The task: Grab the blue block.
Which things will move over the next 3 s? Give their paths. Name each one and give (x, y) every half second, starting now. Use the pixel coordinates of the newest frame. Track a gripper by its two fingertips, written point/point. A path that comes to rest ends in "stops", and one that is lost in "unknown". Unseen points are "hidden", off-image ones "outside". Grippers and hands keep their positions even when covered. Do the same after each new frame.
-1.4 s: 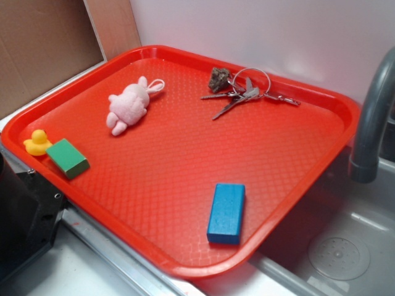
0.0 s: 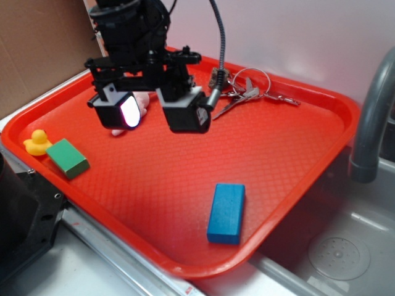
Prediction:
blue block: (226, 213) (223, 213) (220, 212) (217, 212) (181, 158) (137, 92) (94, 26)
black robot gripper: (130, 125)/(174, 128) (149, 149)/(193, 155) (169, 173)/(211, 182) (188, 197)/(230, 209) (161, 147)/(196, 160) (123, 78)/(150, 91) (85, 10)/(104, 23)

